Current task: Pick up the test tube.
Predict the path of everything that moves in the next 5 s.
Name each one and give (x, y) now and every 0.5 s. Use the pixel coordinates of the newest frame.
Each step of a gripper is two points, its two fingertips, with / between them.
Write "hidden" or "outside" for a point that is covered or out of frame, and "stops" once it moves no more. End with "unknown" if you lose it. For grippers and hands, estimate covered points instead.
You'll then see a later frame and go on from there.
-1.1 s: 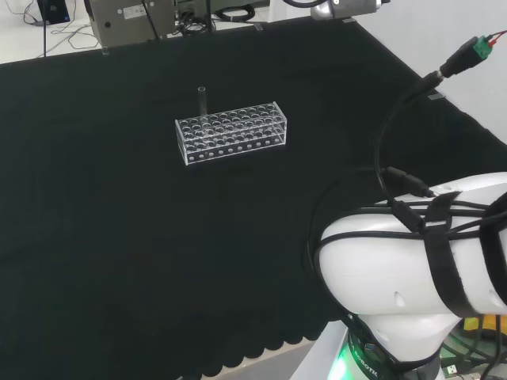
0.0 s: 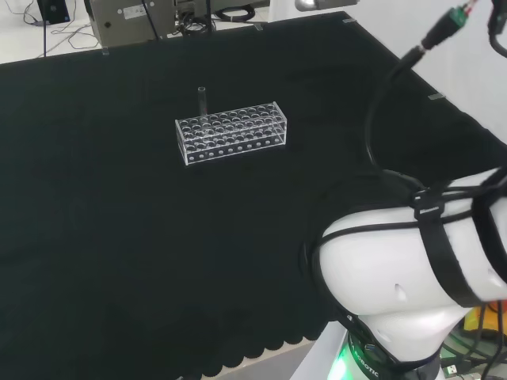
robot gripper: outside outside (213, 19)/(208, 3) (203, 33)/(199, 13) (198, 46)/(195, 24) (197, 68)/(195, 43) (200, 85)/(197, 60) (200, 95)/(197, 69) (198, 103)/(196, 77) (199, 107)/(196, 81) (198, 110)/(196, 87)

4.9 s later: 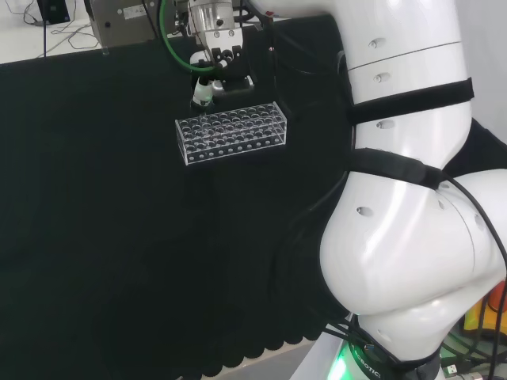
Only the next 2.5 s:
clear glass test tube: (204, 116) (201, 117) (198, 117) (196, 115) (196, 108) (196, 94)
robot gripper: (199, 110)/(196, 85) (195, 111)/(194, 95) (193, 110)/(192, 100) (191, 106)/(191, 98) (191, 98)/(191, 90) (192, 82)/(192, 74)

